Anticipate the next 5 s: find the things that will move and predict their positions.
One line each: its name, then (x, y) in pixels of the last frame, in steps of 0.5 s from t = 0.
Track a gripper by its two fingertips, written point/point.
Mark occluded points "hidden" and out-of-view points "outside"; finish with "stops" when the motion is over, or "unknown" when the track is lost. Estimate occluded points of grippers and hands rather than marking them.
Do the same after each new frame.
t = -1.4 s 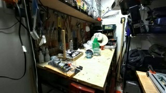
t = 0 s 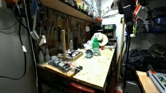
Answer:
gripper: (130, 35)/(130, 32) (116, 31)/(108, 28) (104, 31)/(95, 29) (104, 32)/(95, 31) (103, 32)/(94, 31) (98, 32)/(91, 31) (99, 33)/(93, 32) (99, 35)/(94, 34) (99, 37)/(95, 35) (98, 38)/(96, 38) (98, 38)/(96, 38)

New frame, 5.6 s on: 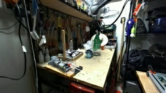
green spray bottle: (97, 41) (98, 36) (100, 34) (101, 35) (101, 37) (101, 38) (99, 40) (94, 40) (89, 43) (85, 47) (81, 51)
gripper: (99, 35)/(98, 34) (101, 29)/(99, 29) (103, 27)/(100, 26) (104, 28)/(100, 28) (104, 29)/(100, 29) (104, 29)/(100, 29) (102, 30)/(99, 30) (96, 27)/(93, 27) (91, 30)/(88, 29) (85, 35)/(83, 35) (82, 39)/(80, 39)

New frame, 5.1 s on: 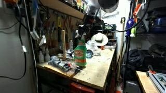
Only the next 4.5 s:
green spray bottle: (80, 52) (79, 53) (79, 54) (77, 53) (76, 53) (75, 53) (74, 53) stops
gripper: (82, 39)/(79, 39) (81, 40)/(78, 40) (80, 41)/(77, 42) (77, 41)/(75, 42) (74, 41)/(72, 41) (71, 40)/(69, 41) (71, 37)/(66, 38) (78, 38)/(72, 38) (87, 35)/(83, 36) (99, 34)/(95, 35)

